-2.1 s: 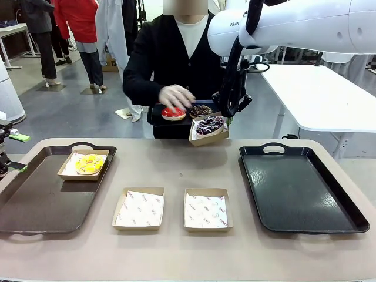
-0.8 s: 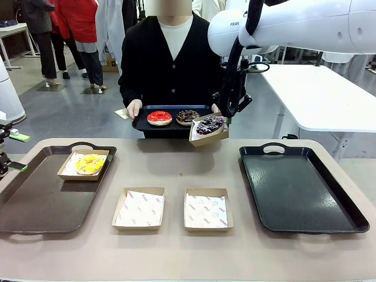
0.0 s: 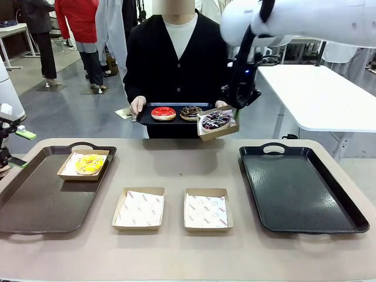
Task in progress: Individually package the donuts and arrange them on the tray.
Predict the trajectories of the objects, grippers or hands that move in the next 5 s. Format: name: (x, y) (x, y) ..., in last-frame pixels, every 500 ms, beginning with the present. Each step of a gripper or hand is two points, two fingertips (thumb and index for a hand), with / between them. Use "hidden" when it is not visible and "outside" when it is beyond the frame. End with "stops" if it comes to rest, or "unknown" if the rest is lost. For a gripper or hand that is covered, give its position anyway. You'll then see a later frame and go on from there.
chocolate donut with white drizzle: (216, 121) (238, 131) (258, 140) (259, 146) (259, 147) (259, 147) (259, 147) (262, 150) (267, 153) (268, 160) (266, 161)
red glazed donut: (163, 113) (165, 112) (167, 112) (171, 111) (174, 111) (173, 111) (172, 112) stops
chocolate donut with sprinkles: (191, 113) (193, 113) (196, 113) (200, 112) (202, 112) (201, 112) (200, 112) stops
paper-lined cardboard box: (218, 123) (241, 132) (261, 142) (263, 147) (263, 148) (263, 148) (263, 148) (266, 150) (270, 153) (271, 159) (269, 161)
small black serving tray: (179, 114) (181, 113) (184, 113) (188, 112) (190, 112) (189, 112) stops
hand on the left: (139, 110)/(137, 116) (142, 109)/(140, 114) (144, 108)/(142, 113) (148, 107)/(146, 112) (150, 107)/(148, 112) (149, 107)/(147, 112) (148, 108)/(146, 112) stops
hand on the right: (219, 108)/(223, 113) (221, 110)/(225, 115) (224, 112)/(228, 117) (228, 112)/(231, 116) (230, 111)/(233, 116) (229, 111)/(233, 116) (228, 111)/(232, 116) stops
robot's left gripper: (32, 140)/(25, 165) (59, 138)/(38, 158) (94, 154)/(67, 166) (117, 174)/(88, 180) (128, 193)/(100, 191) (129, 196)/(102, 193) (130, 196)/(102, 194) (130, 197)/(102, 194) (131, 201)/(103, 198) (134, 203)/(107, 202) (135, 204)/(108, 202)
robot's right gripper: (235, 117)/(234, 117) (265, 123)/(264, 123) (277, 136)/(277, 136) (278, 143)/(278, 142) (278, 143)/(277, 143) (278, 143)/(277, 143) (278, 143)/(277, 143) (278, 143)/(278, 143) (285, 146)/(285, 146) (286, 153)/(286, 153) (284, 155)/(284, 155)

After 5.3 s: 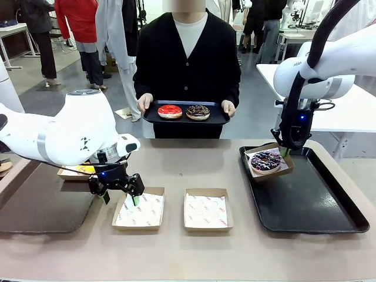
red glazed donut: (170, 112) (170, 112) (170, 112) (170, 111) (169, 109) (169, 108) (169, 107) (168, 107) (167, 110) (164, 119) (162, 127)
paper-lined cardboard box: (140, 209) (140, 209) (140, 209) (138, 210) (135, 199) (136, 165) (144, 143) (148, 139) stops
hand on the left: (146, 108)/(145, 113) (147, 108)/(145, 113) (147, 108)/(145, 113) (147, 107)/(144, 112) (147, 105)/(144, 110) (147, 104)/(144, 108) (146, 97)/(142, 105) (152, 97)/(154, 103) (158, 111)/(174, 110) (153, 121)/(172, 120) (147, 130)/(170, 130)
robot's left gripper: (134, 205)/(110, 203) (132, 207)/(114, 206) (125, 208)/(121, 208) (123, 207)/(123, 207) (118, 197)/(118, 196) (114, 157)/(113, 157) (126, 139)/(126, 139) (129, 137)/(129, 137) stops
robot's right gripper: (284, 155)/(284, 155) (294, 154)/(274, 153) (295, 154)/(275, 153) (298, 153)/(273, 150) (302, 144)/(279, 136) (355, 129)/(344, 104) (369, 153)/(369, 124) (370, 164)/(373, 134) stops

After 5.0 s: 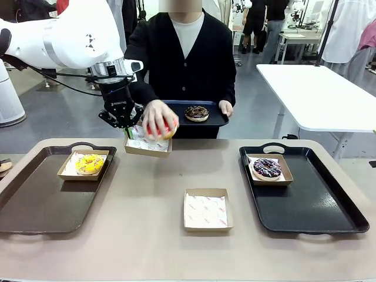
red glazed donut: (162, 127) (156, 136) (152, 141) (152, 141) (151, 141) (148, 142) (139, 145) (110, 158) (82, 171) (66, 178) (66, 179)
chocolate donut with sprinkles: (196, 113) (196, 114) (194, 115) (190, 116) (188, 117) (192, 115) (196, 115) (198, 115) stops
paper-lined cardboard box: (148, 139) (148, 140) (148, 140) (148, 141) (147, 141) (143, 141) (134, 143) (104, 156) (74, 168) (58, 175) (58, 176)
small black serving tray: (185, 113) (184, 114) (182, 115) (178, 116) (176, 116) (180, 115) (184, 115) (186, 115) stops
hand on the left: (147, 130)/(170, 130) (153, 118)/(169, 122) (154, 110)/(161, 117) (145, 110)/(146, 117) (138, 110)/(135, 116) (141, 110)/(138, 116) (143, 110)/(140, 116) (145, 110)/(143, 115) (147, 109)/(145, 114) stops
hand on the right: (224, 113)/(229, 116) (224, 114)/(228, 117) (222, 114)/(226, 118) (219, 115)/(223, 119) (216, 116)/(221, 120) (221, 115)/(225, 119) (225, 115)/(228, 118) (227, 115)/(230, 119) stops
robot's left gripper: (130, 136)/(129, 136) (129, 137)/(129, 137) (129, 137)/(129, 137) (129, 137)/(129, 137) (129, 137)/(129, 137) (129, 137)/(129, 137) (114, 137)/(114, 137) (71, 151)/(71, 151) (50, 166)/(50, 166) (41, 173)/(41, 173) (42, 173)/(41, 173)
robot's right gripper: (370, 164)/(373, 134) (370, 164)/(373, 134) (370, 164)/(373, 134) (370, 164)/(373, 134) (370, 164)/(373, 134) (370, 164)/(373, 134) (356, 161)/(345, 135) (317, 152)/(292, 134) (277, 171)/(249, 160) (260, 184)/(232, 176) (260, 182)/(233, 174)

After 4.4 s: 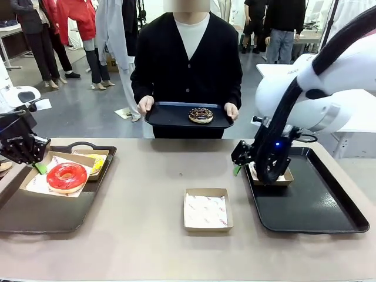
red glazed donut: (66, 178) (66, 179) (66, 179) (58, 184) (50, 192) (50, 195) (53, 199) (59, 197) (65, 195) (66, 198) (66, 199)
paper-lined cardboard box: (58, 175) (58, 176) (58, 176) (50, 182) (42, 189) (43, 193) (45, 197) (51, 195) (58, 193) (59, 196) (59, 198)
robot's left gripper: (42, 172)/(42, 172) (42, 173)/(41, 173) (42, 173)/(41, 173) (39, 174)/(39, 174) (25, 185)/(25, 185) (26, 189)/(25, 189) (28, 193)/(28, 193) (36, 189)/(36, 189) (41, 189)/(41, 189) (53, 188)/(31, 190) (56, 185)/(29, 187)
robot's right gripper: (263, 183)/(236, 175) (260, 183)/(232, 174) (260, 182)/(233, 174) (259, 182)/(231, 175) (249, 192)/(219, 190) (249, 201)/(218, 200) (249, 208)/(219, 208) (248, 208)/(218, 208) (248, 208)/(218, 208) (237, 211)/(228, 211) (233, 211)/(230, 211)

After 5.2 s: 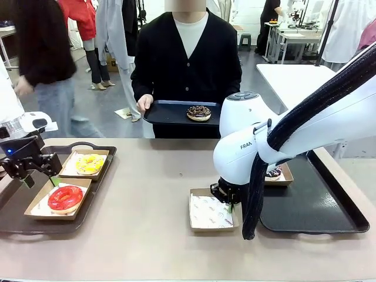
chocolate donut with sprinkles: (199, 113) (199, 113) (198, 113) (198, 113) (198, 112) (198, 112) (197, 111) (197, 110) (194, 110) (194, 109) (190, 101)
paper-lined cardboard box: (213, 210) (213, 210) (213, 208) (214, 195) (211, 169) (204, 149) (203, 139) (204, 134) stops
hand on the left: (147, 107)/(145, 112) (147, 107)/(145, 112) (147, 107)/(145, 112) (147, 107)/(144, 112) (147, 107)/(144, 112) (147, 106)/(144, 111) (148, 102)/(144, 108) (159, 96)/(155, 104) (190, 106)/(202, 107) (189, 109)/(201, 107) (182, 101)/(193, 98)
robot's left gripper: (55, 185)/(33, 187) (56, 182)/(28, 183) (56, 182)/(28, 184) (47, 166)/(25, 176) (24, 142)/(24, 164) (2, 140)/(9, 165) outside/(4, 165) stops
robot's right gripper: (232, 211)/(230, 211) (231, 211)/(230, 211) (231, 210)/(230, 210) (234, 193)/(234, 193) (232, 164)/(231, 164) (224, 144)/(223, 144) (222, 135)/(222, 135) (222, 131)/(222, 131) stops

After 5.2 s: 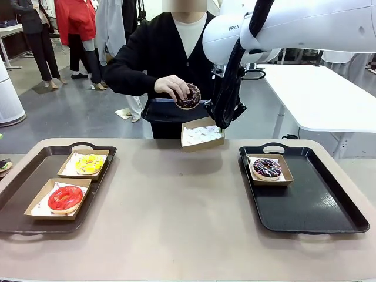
chocolate donut with sprinkles: (187, 96) (196, 126) (198, 130) (199, 134) (200, 135) (200, 135) (202, 134) (227, 147) (257, 163) (287, 179) (287, 178)
paper-lined cardboard box: (203, 134) (203, 134) (203, 134) (203, 135) (203, 135) (203, 135) (205, 135) (231, 147) (263, 162) (294, 178) (294, 178)
small black serving tray: (185, 111) (186, 113) (183, 113) (180, 114) (174, 115) (172, 116) (174, 115) (197, 111) (225, 105) (253, 100) (276, 98)
hand on the left: (179, 96)/(189, 93) (188, 120)/(199, 123) (165, 115)/(170, 121) (142, 109)/(140, 119) (134, 110)/(131, 115) (133, 110)/(130, 115) (135, 110)/(132, 114) (161, 107)/(159, 113) (192, 104)/(192, 111) (223, 101)/(225, 109) (266, 103)/(268, 110)
hand on the right: (225, 110)/(229, 115) (226, 112)/(230, 116) (223, 112)/(227, 117) (220, 112)/(224, 117) (215, 111)/(219, 117) (213, 111)/(217, 117) (216, 110)/(219, 116) (229, 103)/(235, 109) (246, 96)/(253, 100) (262, 88)/(271, 91) (273, 85)/(280, 85)
robot's right gripper: (221, 131)/(221, 131) (221, 131)/(221, 131) (222, 131)/(221, 131) (221, 131)/(221, 131) (221, 131)/(221, 131) (221, 131)/(221, 131) (223, 131)/(222, 131) (262, 120)/(262, 120) (300, 152)/(299, 151) (315, 176)/(315, 176) (315, 176)/(314, 176)

